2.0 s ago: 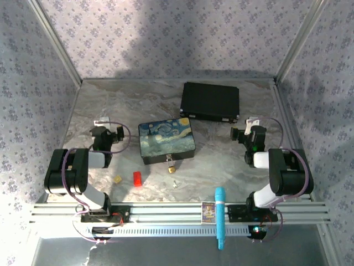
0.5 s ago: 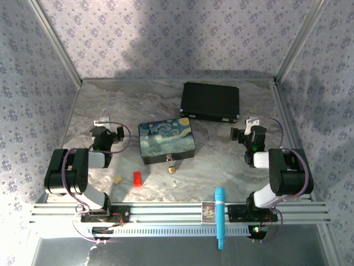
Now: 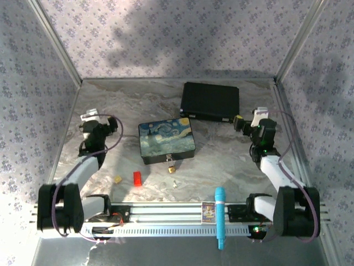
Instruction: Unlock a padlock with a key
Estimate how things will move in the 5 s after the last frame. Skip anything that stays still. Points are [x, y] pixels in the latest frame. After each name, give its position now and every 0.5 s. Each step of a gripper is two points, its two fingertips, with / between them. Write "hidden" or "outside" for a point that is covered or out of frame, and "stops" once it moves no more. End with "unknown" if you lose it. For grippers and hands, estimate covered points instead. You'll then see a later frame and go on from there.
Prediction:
small silver key: [175, 185] [175, 185] [175, 185] hidden hidden hidden [173, 181] [172, 178] [168, 175] [168, 169] [169, 163]
robot's left gripper: [90, 121]/[109, 115] [118, 141]/[130, 131] [142, 167]/[156, 161] [143, 166]/[156, 161] [143, 167]/[156, 161] [155, 168]/[162, 163] [163, 165]/[169, 162] [165, 165]/[167, 164] [165, 162]/[165, 162] [169, 150]/[169, 150] [169, 151]/[169, 151]
robot's right gripper: [240, 117]/[260, 118] [205, 140]/[222, 140] [181, 176]/[192, 173] [171, 186]/[178, 183] [174, 186]/[175, 185] [175, 180]/[175, 180] [171, 174]/[171, 174] [170, 170]/[170, 170] [166, 168]/[177, 161] [175, 153]/[180, 145] [171, 156]/[172, 154]

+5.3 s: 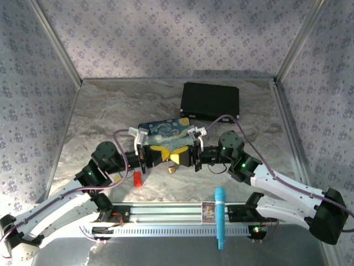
small silver key: [170, 159] [180, 157] [190, 157] [193, 163] [191, 166] [188, 169] [185, 171] [182, 172] [179, 172] stops
robot's left gripper: [169, 151]/[169, 151] [159, 139]/[166, 146] [153, 158]/[168, 155] [155, 162]/[167, 160] [165, 165]/[175, 164] [171, 165]/[175, 165] [173, 165]/[173, 165] [172, 165]/[173, 165] [172, 164]/[172, 164] [172, 162]/[172, 162] [169, 161]/[169, 161]
robot's right gripper: [171, 156]/[171, 156] [180, 153]/[180, 153] [193, 157]/[193, 157] [196, 166]/[196, 166] [193, 166]/[193, 166] [190, 169]/[190, 169] [183, 174]/[183, 174] [181, 174]/[181, 174] [179, 174]/[180, 174] [178, 171]/[178, 171] [179, 171]/[179, 171]

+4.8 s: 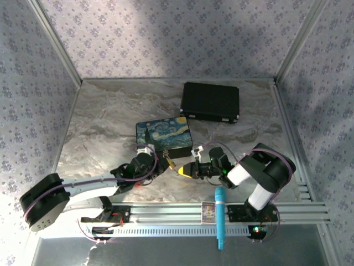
small silver key: [177, 171] [178, 171] [178, 172] [170, 163] [169, 163] [168, 163] [170, 155] [176, 153] [179, 148] [180, 145] [181, 144]
brass padlock: [171, 163] [165, 167] stops
robot's left gripper: [170, 161]/[170, 161] [165, 165]/[165, 165] [155, 168]/[163, 164] [162, 156]/[167, 154] [165, 155]/[169, 154] [168, 156]/[168, 156] [170, 145]/[170, 145] [178, 144]/[178, 144] [182, 140]/[182, 140] [182, 134]/[182, 134] [184, 135]/[184, 135]
robot's right gripper: [179, 171]/[179, 171] [180, 171]/[180, 171] [179, 171]/[179, 171] [172, 161]/[172, 161] [171, 160]/[171, 160] [170, 160]/[170, 160] [179, 146]/[192, 142] [203, 149]/[223, 146] [193, 151]/[203, 142] [186, 145]/[187, 139] [182, 143]/[183, 140]

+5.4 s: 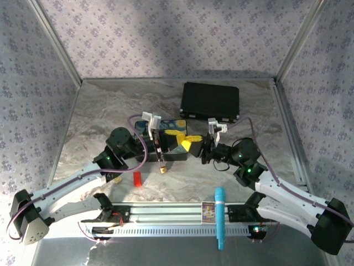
small silver key: [181, 144] [182, 143] [182, 143] [183, 142] [188, 146] [191, 156] [185, 165] [183, 166] [176, 166] [172, 168] [167, 171]
brass padlock: [163, 168] [163, 168] [163, 168] [163, 168] [163, 168] [163, 168] hidden hidden [161, 167] [161, 164] [161, 161]
robot's left gripper: [184, 135]/[184, 135] [184, 135]/[184, 135] [184, 134]/[184, 134] [184, 134]/[184, 134] [169, 128]/[179, 132] [155, 162]/[168, 161] [159, 163]/[168, 162] [160, 164]/[163, 163] [161, 163]/[161, 163] [160, 160]/[160, 160] [161, 156]/[161, 156]
robot's right gripper: [183, 141]/[183, 140] [183, 141]/[183, 140] [185, 142]/[185, 141] [185, 141]/[185, 141] [190, 144]/[190, 144] [193, 158]/[193, 158] [187, 164]/[187, 164] [185, 166]/[185, 166] [179, 167]/[179, 167] [174, 172]/[174, 172] [169, 171]/[169, 171]

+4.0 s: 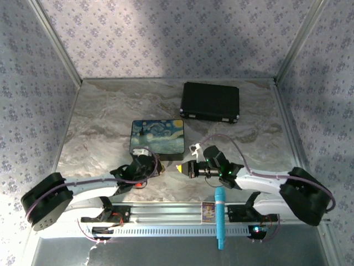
small silver key: [176, 166] [172, 168] [167, 171] [168, 168] [167, 168] [166, 165] [166, 165] [166, 163] [170, 167] [173, 171] [175, 171]
brass padlock: [161, 167] [161, 164] [161, 161] [161, 161] [161, 160] [160, 158] [161, 158] [161, 157] [161, 160] [160, 162] [163, 167]
robot's left gripper: [161, 163]/[162, 163] [160, 160]/[160, 160] [161, 156]/[161, 156] [161, 156]/[161, 156] [161, 155]/[161, 155] [160, 153]/[160, 153] [160, 154]/[160, 154] [161, 153]/[161, 153] [164, 155]/[164, 155] [159, 159]/[159, 159] [159, 165]/[162, 164]
robot's right gripper: [179, 167]/[179, 167] [174, 172]/[174, 172] [169, 171]/[169, 171] [170, 169]/[170, 169] [169, 168]/[169, 168] [167, 166]/[167, 166] [168, 165]/[168, 165] [168, 164]/[168, 164] [168, 159]/[169, 159] [175, 168]/[175, 169] [178, 167]/[178, 167]

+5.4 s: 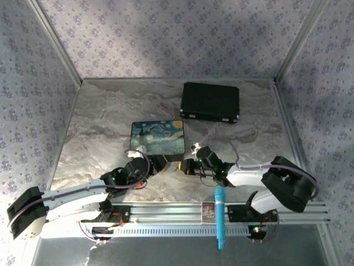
small silver key: [176, 169] [172, 164] [172, 163] [171, 164] [173, 152] [178, 154] [182, 156] [183, 156] [183, 156] [183, 155] [185, 152]
robot's left gripper: [159, 163]/[166, 158] [167, 164]/[170, 159] [169, 161]/[170, 158] [169, 159]/[169, 159] [174, 143]/[174, 143] [181, 149]/[181, 149] [183, 151]/[183, 151] [183, 150]/[183, 150] [183, 149]/[183, 149] [183, 149]/[183, 149] [179, 145]/[185, 152]
robot's right gripper: [179, 165]/[179, 165] [173, 157]/[174, 157] [173, 158]/[173, 158] [173, 159]/[178, 159] [184, 148]/[189, 144] [187, 148]/[187, 143] [184, 148]/[185, 146] [185, 151]/[185, 148] stops

